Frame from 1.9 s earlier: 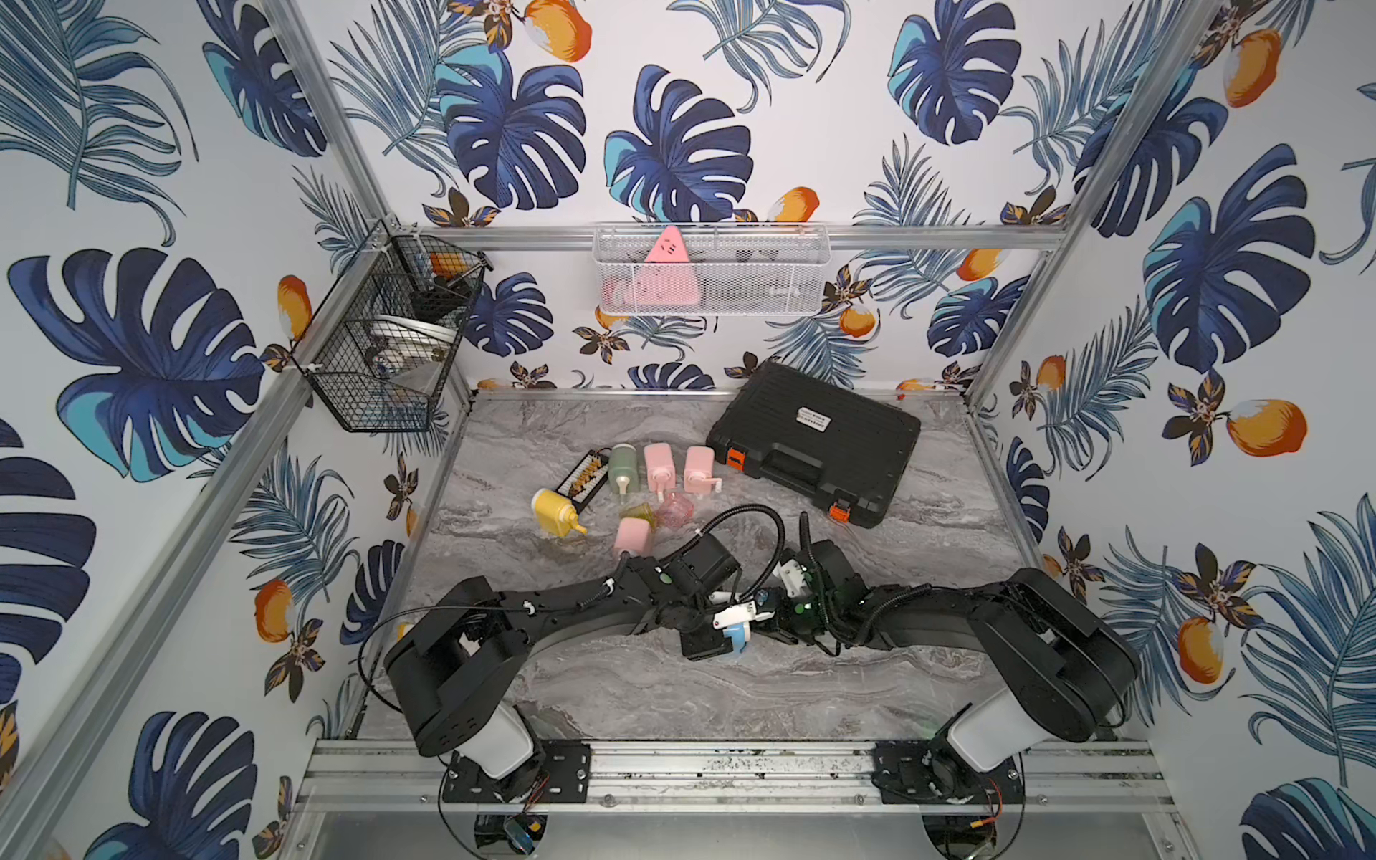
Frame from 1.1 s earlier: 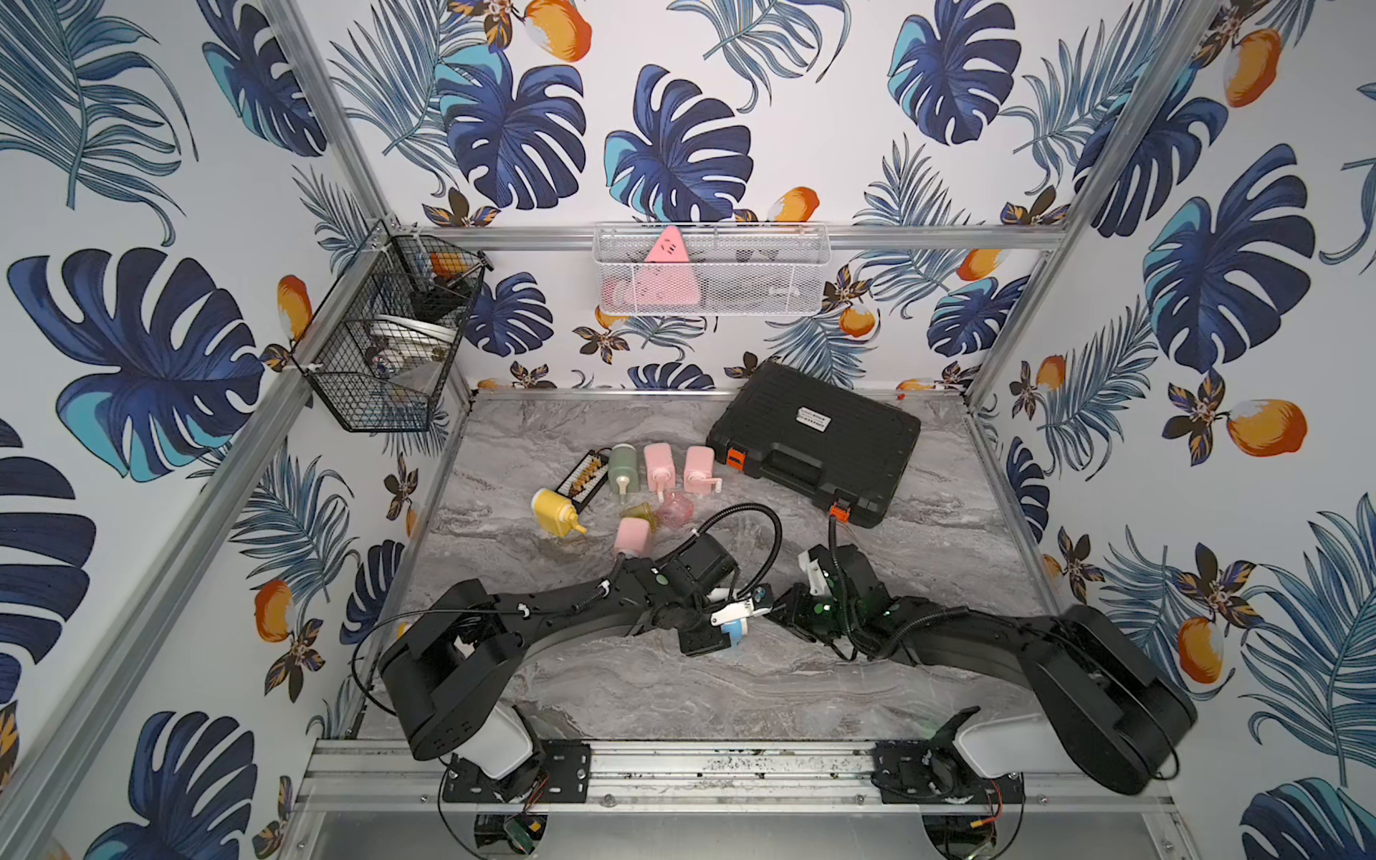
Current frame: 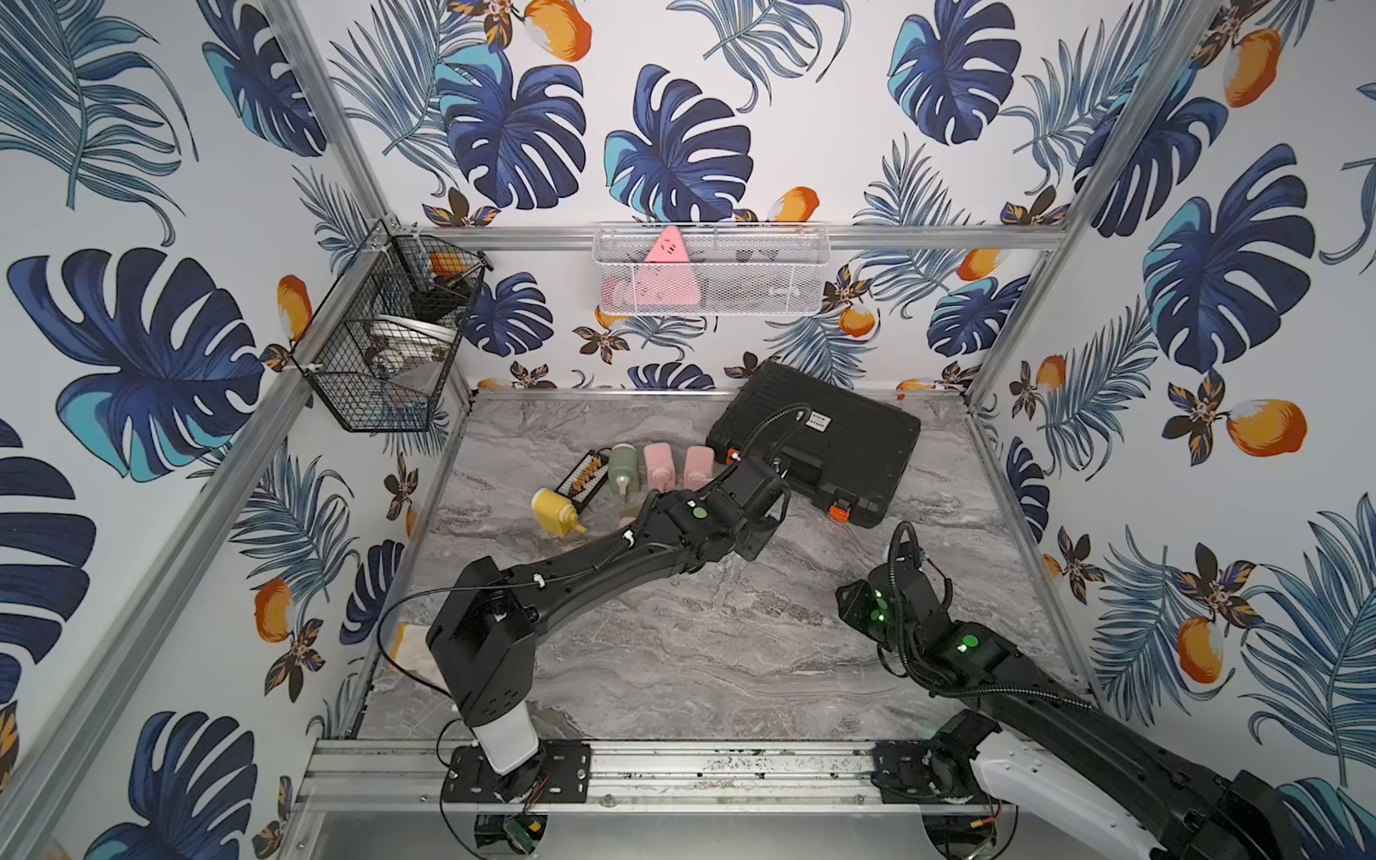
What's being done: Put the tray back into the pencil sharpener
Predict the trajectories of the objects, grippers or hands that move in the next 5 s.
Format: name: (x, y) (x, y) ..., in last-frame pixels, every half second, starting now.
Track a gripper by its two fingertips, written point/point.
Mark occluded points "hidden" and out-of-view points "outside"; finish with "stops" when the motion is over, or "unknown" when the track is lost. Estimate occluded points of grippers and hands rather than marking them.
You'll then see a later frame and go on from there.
left gripper: (759, 542)/(776, 503) (748, 510)/(776, 500) (739, 494)/(771, 494) (734, 489)/(768, 491) (733, 489)/(769, 491) (733, 490)/(770, 492) (714, 494)/(751, 496) (622, 513)/(653, 513) (562, 520)/(597, 520) stops
right gripper: (841, 606)/(839, 591) (842, 606)/(840, 591) (842, 606)/(840, 591) (841, 604)/(839, 589) (839, 603)/(837, 588) (838, 601)/(835, 586) (824, 600)/(821, 584) (760, 593)/(755, 572) (691, 558)/(693, 535) (674, 534)/(683, 511) (664, 522)/(679, 500)

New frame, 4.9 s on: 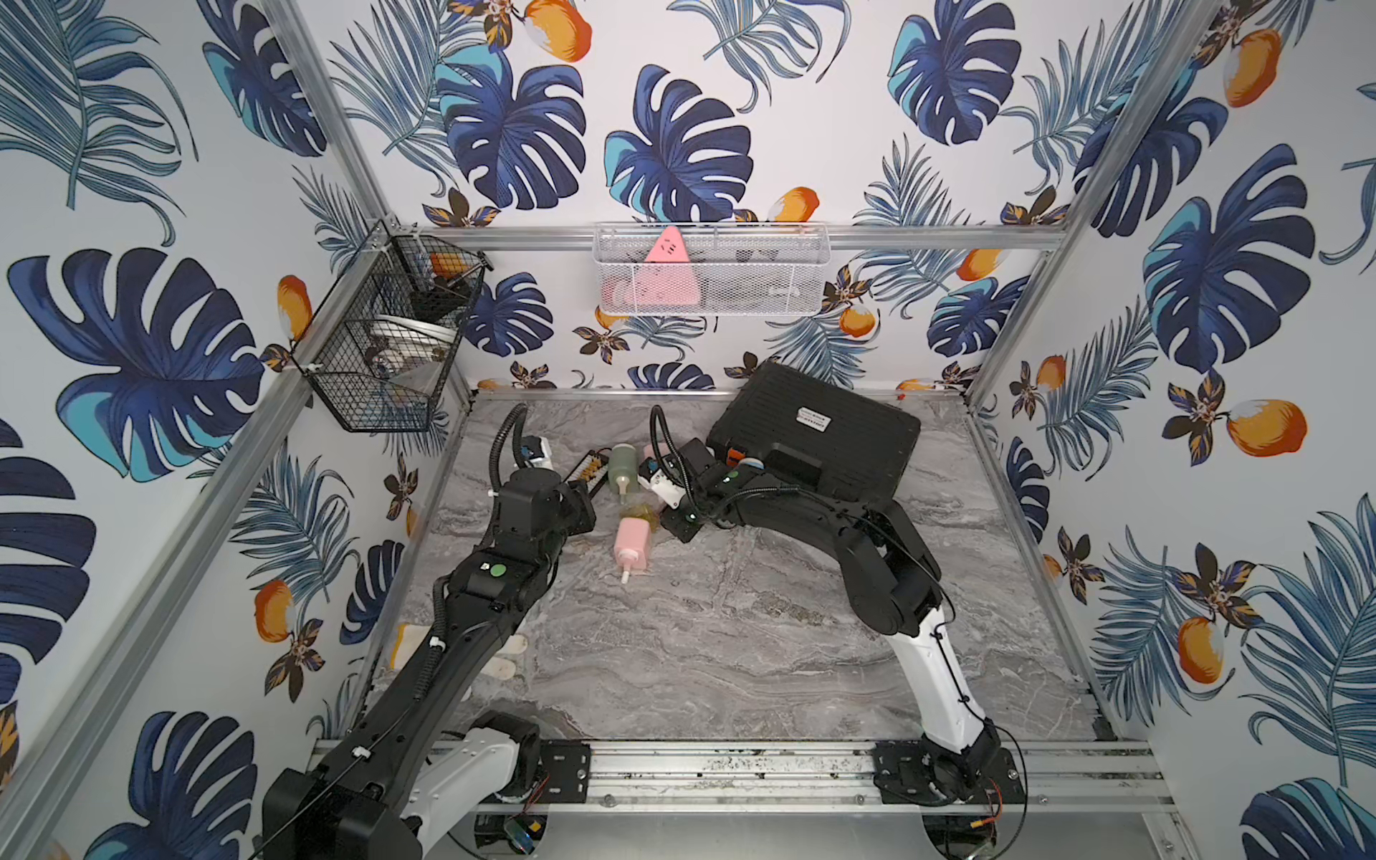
left gripper: (555, 516)/(589, 516) (555, 514)/(589, 514) (555, 513)/(589, 513) (555, 512)/(589, 512) (555, 512)/(589, 512) (555, 512)/(589, 512) (557, 514)/(591, 514) (570, 516)/(604, 516) (591, 518)/(625, 518) (613, 536)/(650, 539) (618, 546)/(660, 552)
right gripper: (664, 522)/(679, 499) (664, 522)/(678, 503) (669, 529)/(681, 510) (683, 545)/(693, 525) (711, 580)/(717, 558) (734, 597)/(739, 572) (746, 602)/(749, 575) (760, 613)/(760, 581) (788, 624)/(788, 592) (799, 629)/(797, 596) (805, 632)/(803, 598)

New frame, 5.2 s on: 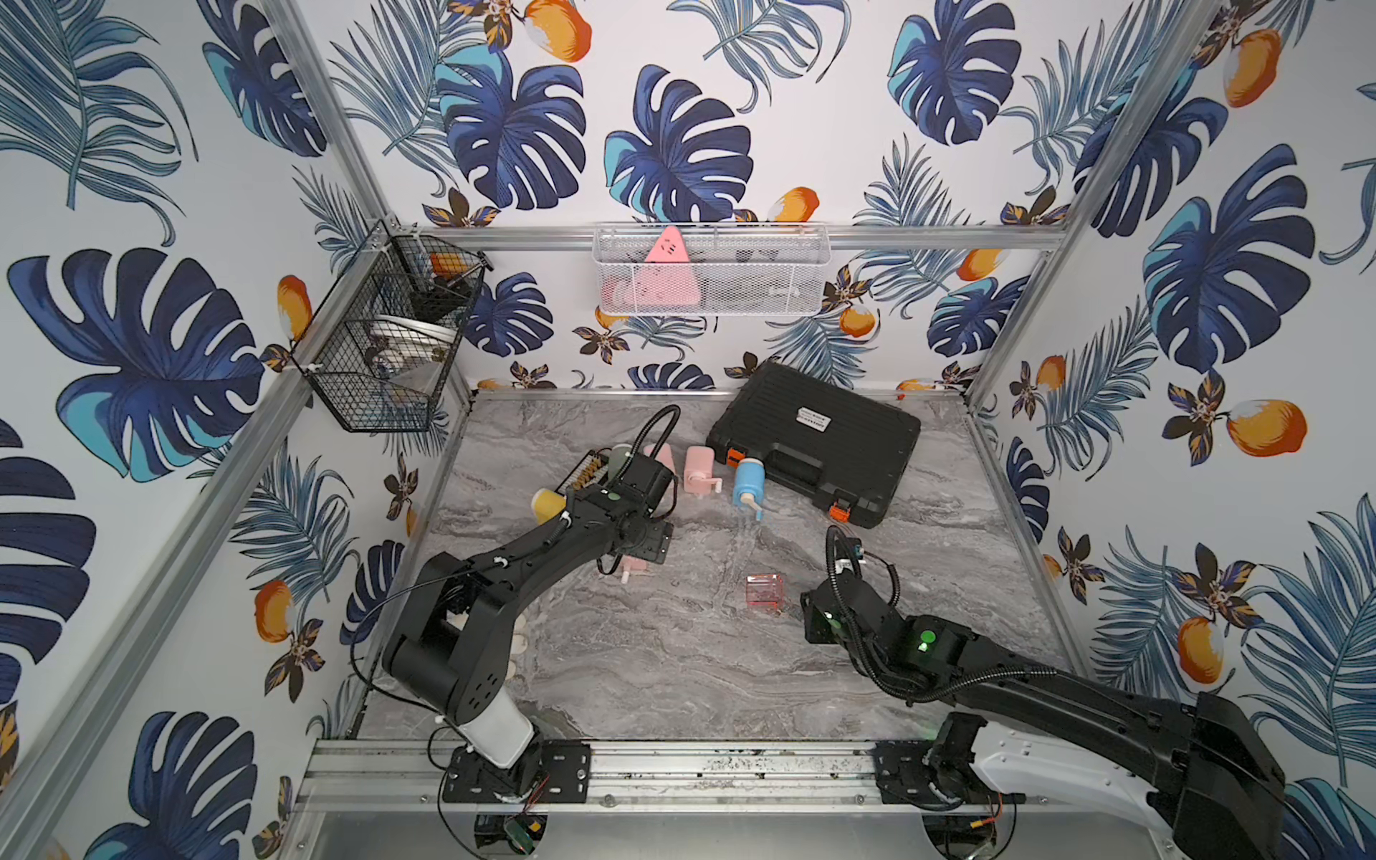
pink pencil sharpener: (632, 542) (632, 542) (631, 544) (636, 560) (670, 577) (718, 593) (734, 588) (741, 584) stops
left gripper: (617, 546)/(660, 553) (616, 544)/(655, 550) (614, 544)/(651, 550) (619, 558)/(656, 568) (656, 585)/(686, 578) (709, 617)/(729, 578) (725, 612)/(745, 575) (731, 608)/(752, 573) (737, 603)/(757, 568) stops
right gripper: (806, 632)/(804, 598) (806, 632)/(804, 598) (806, 632)/(804, 598) (806, 631)/(804, 596) (813, 627)/(811, 596) (826, 621)/(821, 596) (806, 605)/(802, 590) (785, 595)/(782, 586) (771, 593)/(769, 584) stops

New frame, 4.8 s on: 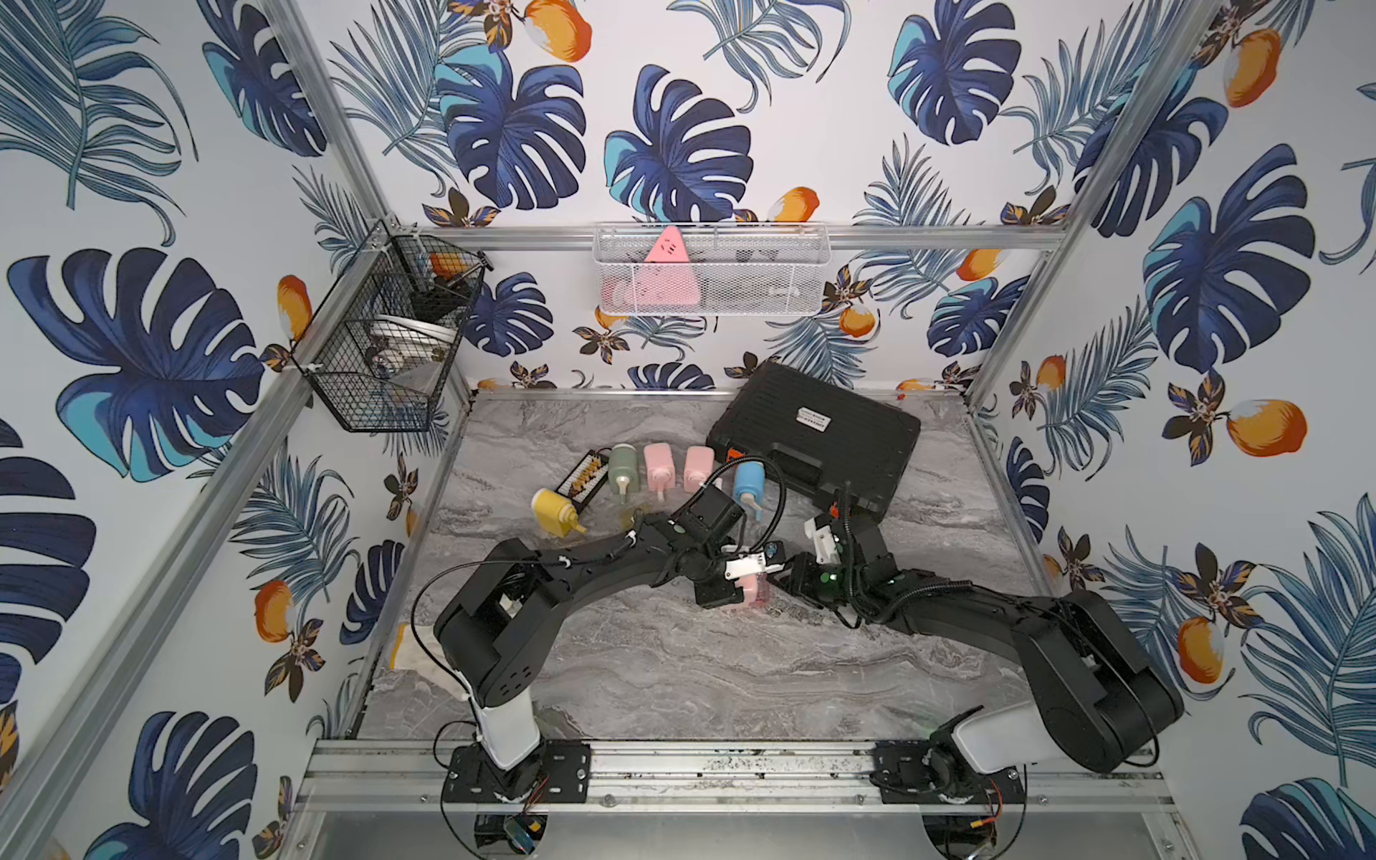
pink pencil sharpener: (750, 580) (750, 580) (747, 579) (746, 572) (774, 541) (802, 514) (799, 511) stops
translucent pink tray: (759, 589) (755, 587) (751, 585) (750, 579) (780, 547) (811, 522) hidden hidden (791, 514) stops
left gripper: (740, 600)/(759, 563) (740, 600)/(759, 563) (740, 600)/(757, 562) (741, 594)/(755, 555) (770, 568)/(782, 525) (796, 531)/(816, 509) (786, 508)/(820, 518) (780, 505)/(817, 513) stops
right gripper: (770, 585)/(770, 574) (772, 589)/(772, 580) (764, 589)/(764, 579) (787, 583)/(786, 574) (832, 587)/(828, 575) (857, 597)/(852, 584) stops

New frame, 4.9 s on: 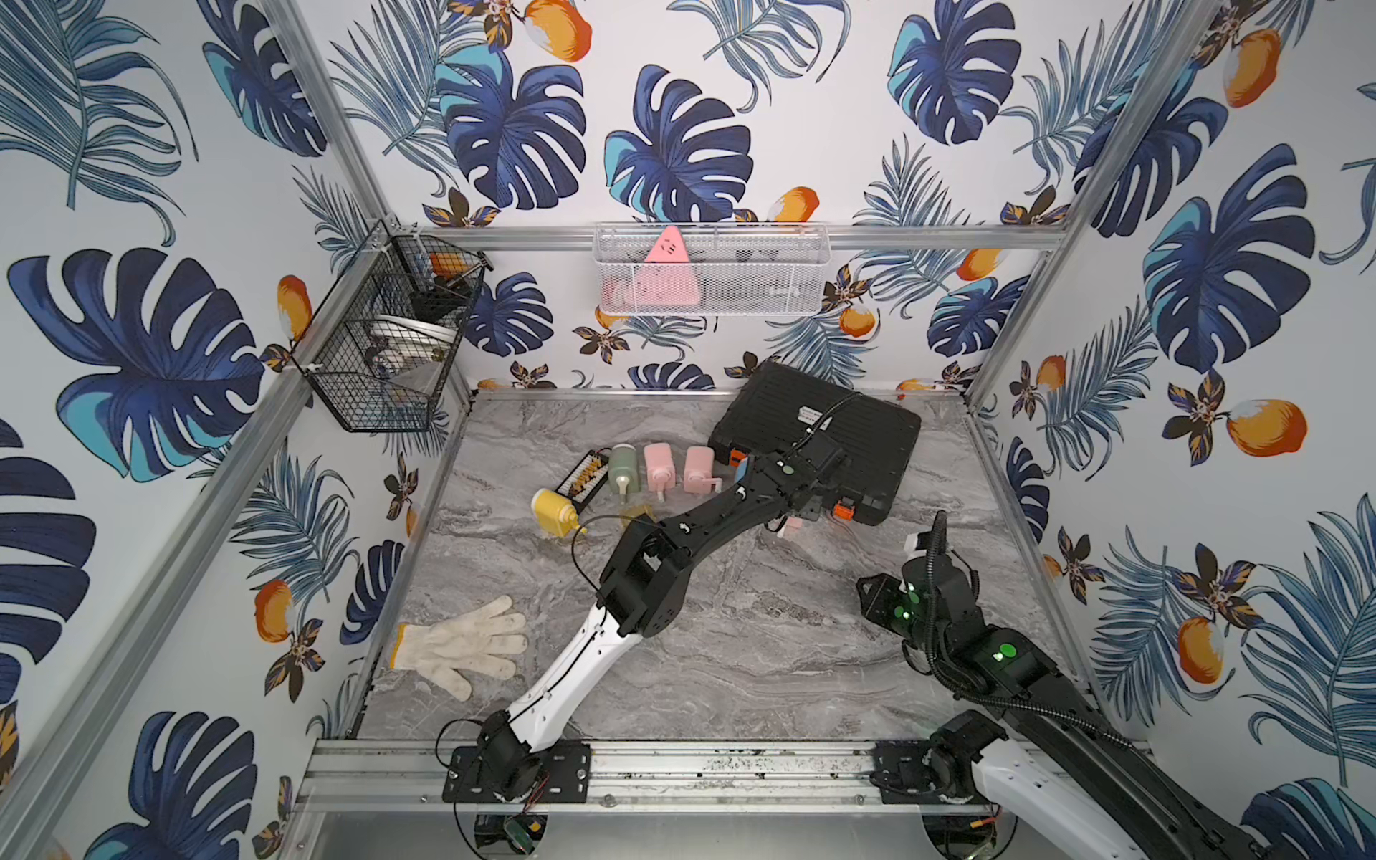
left gripper: (774, 499)/(817, 505) (774, 497)/(817, 503) (767, 500)/(805, 507) (686, 515)/(719, 519) (614, 510)/(646, 512) (579, 505)/(613, 507) (570, 505)/(605, 507) stops
right gripper: (860, 596)/(858, 583) (860, 596)/(858, 583) (853, 592)/(849, 577) (819, 600)/(813, 578) (762, 596)/(760, 567) (704, 575)/(704, 543) (667, 553)/(667, 521) (650, 540)/(650, 510) stops

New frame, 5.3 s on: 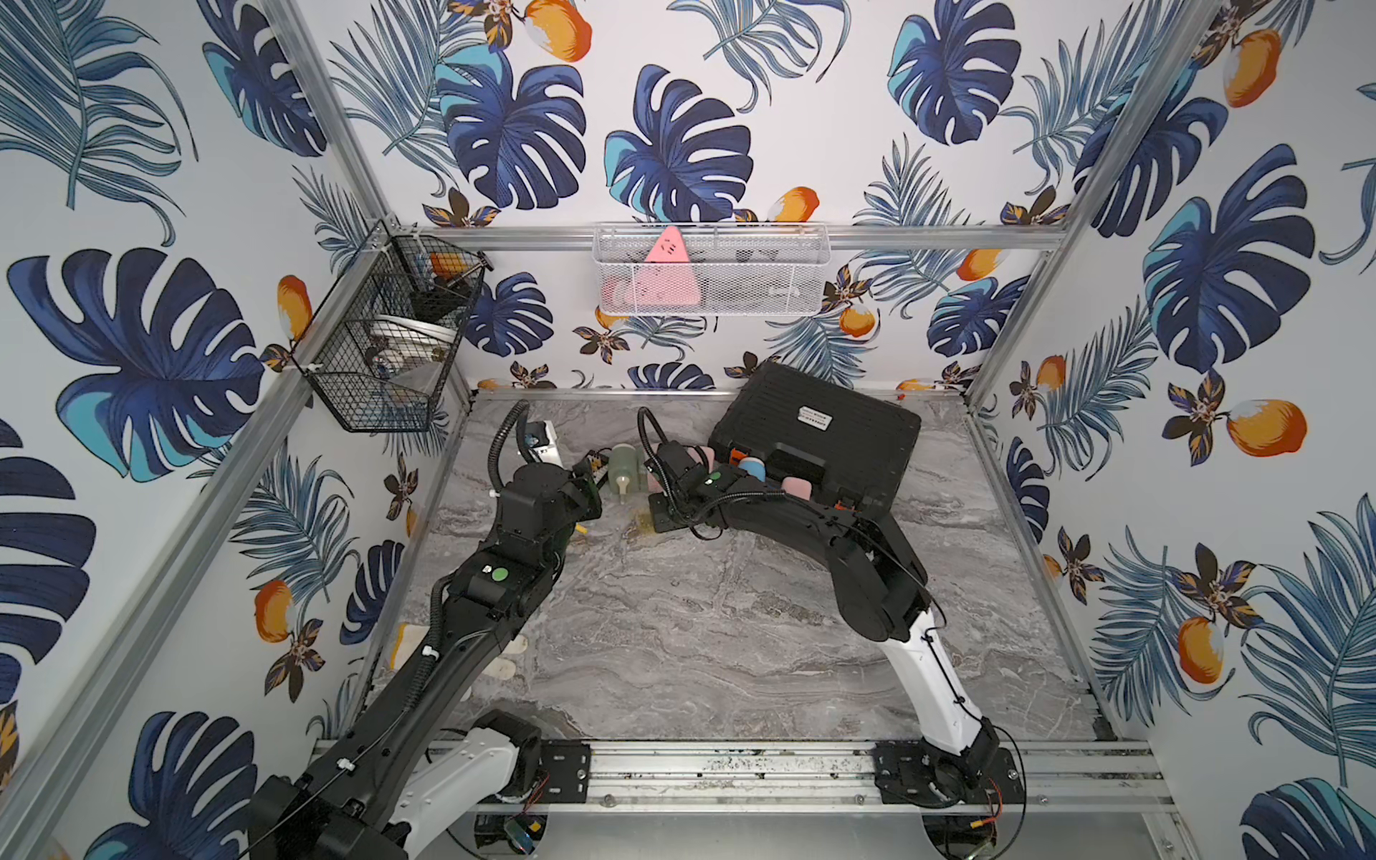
translucent yellow tray: (649, 520) (698, 537) (739, 571) (750, 591) stops
left gripper: (563, 505)/(598, 507) (563, 505)/(597, 507) (562, 505)/(596, 507) (563, 505)/(598, 507) (563, 505)/(598, 507) (563, 505)/(598, 507) (563, 505)/(600, 505) (565, 509)/(603, 498) (554, 515)/(591, 499) (542, 521)/(577, 501) (542, 522)/(574, 503)
right gripper: (651, 529)/(649, 507) (702, 547)/(698, 526) (742, 582)/(738, 561) (752, 602)/(748, 581) (757, 610)/(753, 585) (764, 614)/(762, 584) (782, 619)/(782, 587) (797, 626)/(797, 592) stops

